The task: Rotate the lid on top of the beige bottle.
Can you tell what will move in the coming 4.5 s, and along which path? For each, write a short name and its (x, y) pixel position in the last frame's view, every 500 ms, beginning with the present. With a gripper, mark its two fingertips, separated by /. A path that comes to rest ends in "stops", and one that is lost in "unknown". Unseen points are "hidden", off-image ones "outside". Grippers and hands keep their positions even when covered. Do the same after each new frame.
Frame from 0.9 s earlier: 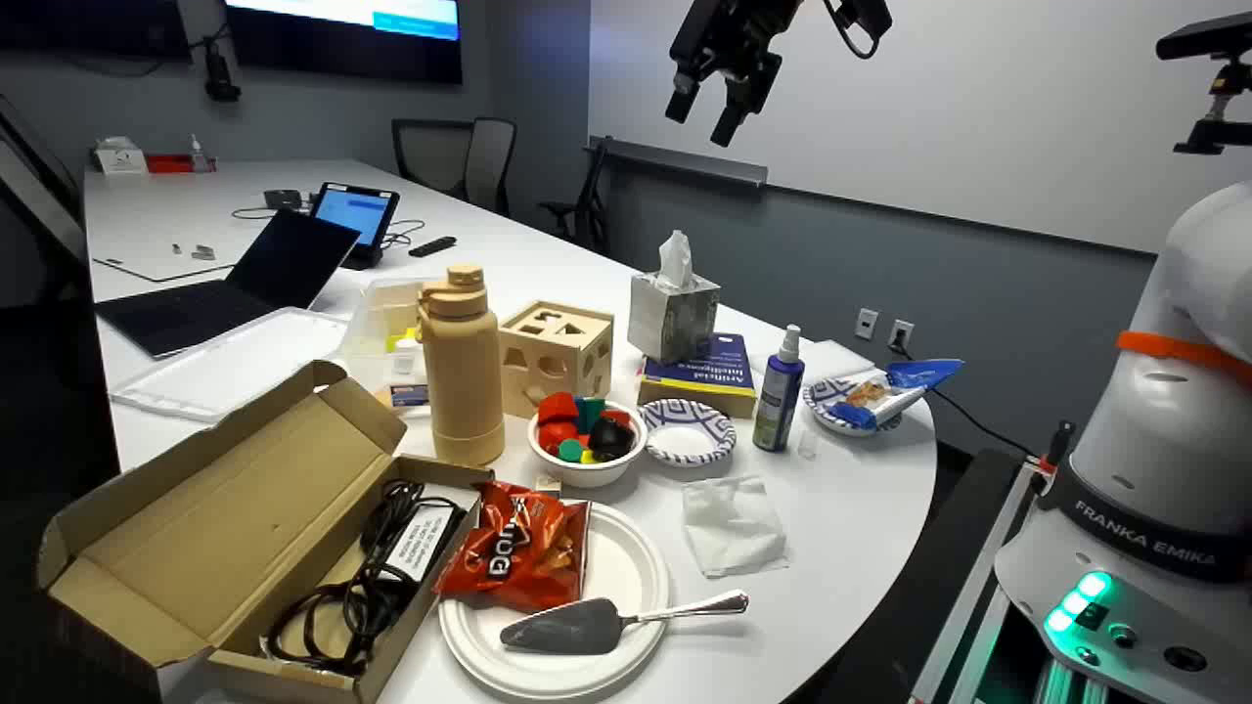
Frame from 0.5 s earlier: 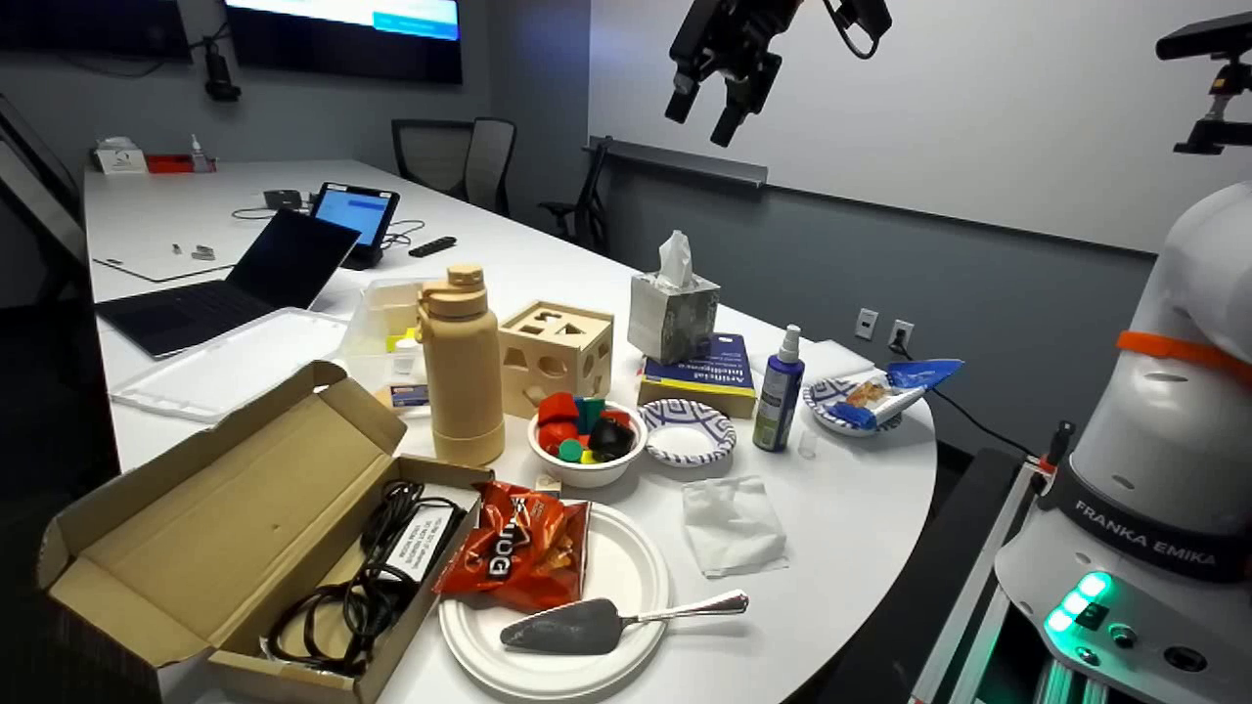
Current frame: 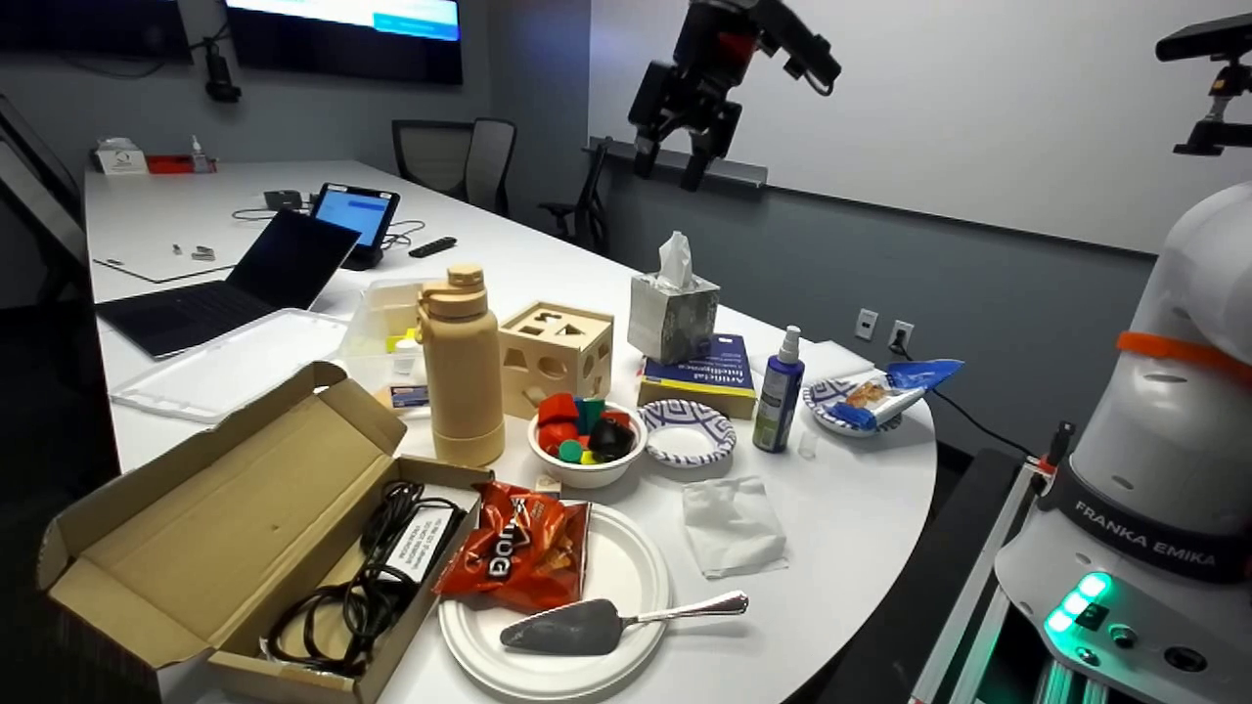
gripper: (686, 190)/(642, 180) (599, 234)/(548, 247) (531, 219)/(477, 238) (489, 241)/(435, 265) (482, 249)/(429, 274) (493, 252)/(441, 278) (479, 267)/(453, 280) stops

